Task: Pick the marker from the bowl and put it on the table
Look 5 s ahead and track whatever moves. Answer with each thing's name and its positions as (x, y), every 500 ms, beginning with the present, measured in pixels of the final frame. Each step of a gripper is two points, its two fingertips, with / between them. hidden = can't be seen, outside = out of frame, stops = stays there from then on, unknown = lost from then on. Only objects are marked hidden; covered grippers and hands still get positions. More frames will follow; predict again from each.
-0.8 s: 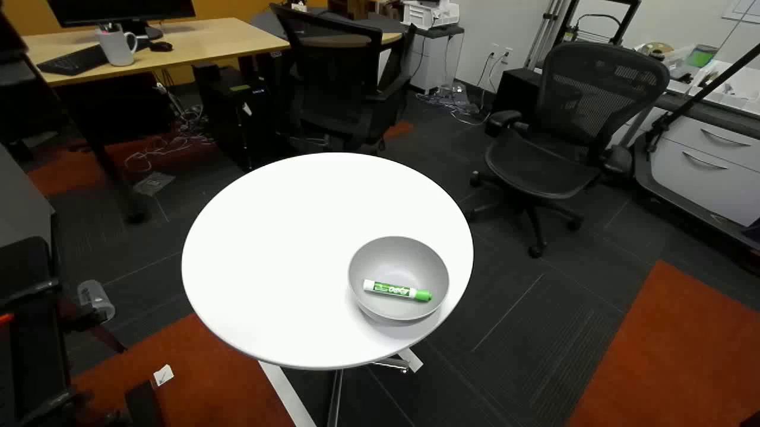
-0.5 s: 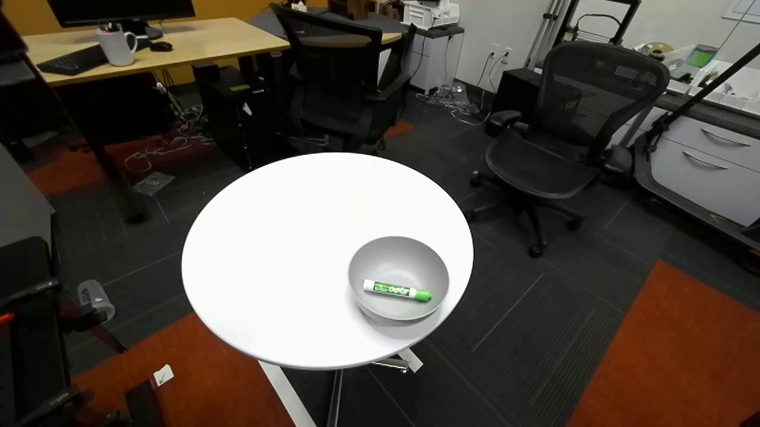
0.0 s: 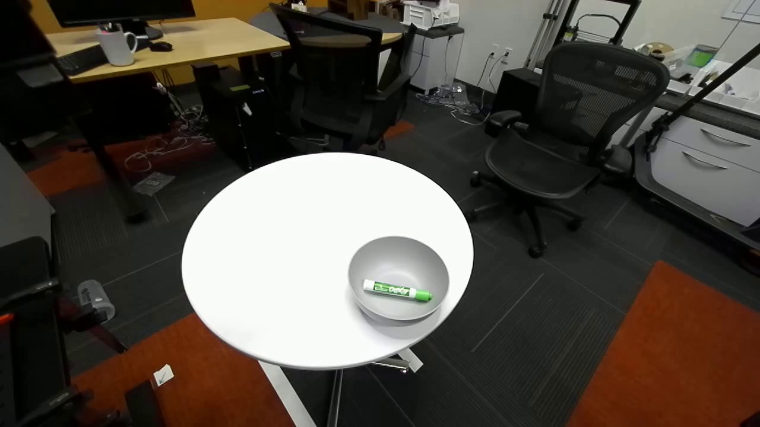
green and white marker: (397, 291) (397, 291) (397, 291) (397, 291) (397, 291) (397, 291) (397, 291) (397, 292) (403, 266) (412, 235) (364, 185)
gripper: (80, 108)/(47, 63) (185, 141)/(180, 97) (259, 182)/(262, 138) (332, 229)/(331, 184) (371, 266)/(369, 221) (390, 290)/(387, 247) (395, 307)/(393, 265) (397, 308)/(396, 283) (400, 301)/(400, 293) (422, 260)/(421, 251) (375, 186)/(375, 178)

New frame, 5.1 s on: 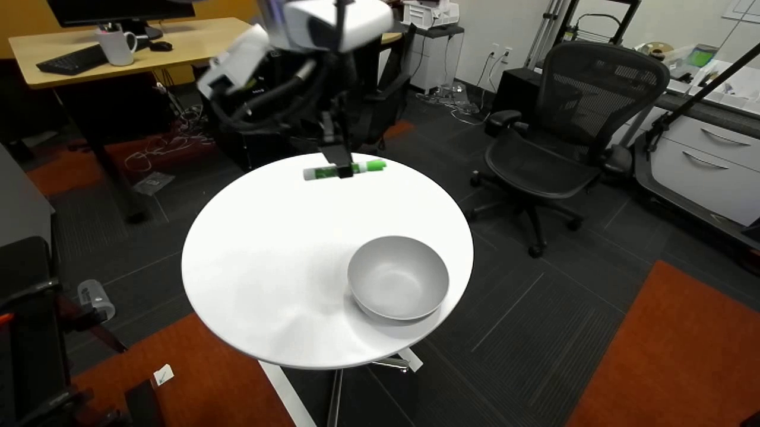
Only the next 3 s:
green and white marker: (344, 170) (254, 156) (249, 194) (250, 235) (253, 255) (257, 271) (260, 268)
gripper: (347, 175)/(347, 167) (255, 158)/(256, 151) (238, 202)/(241, 195) (252, 239)/(255, 231) (259, 258)/(263, 248) (266, 255)/(277, 227) (267, 226)/(280, 190)

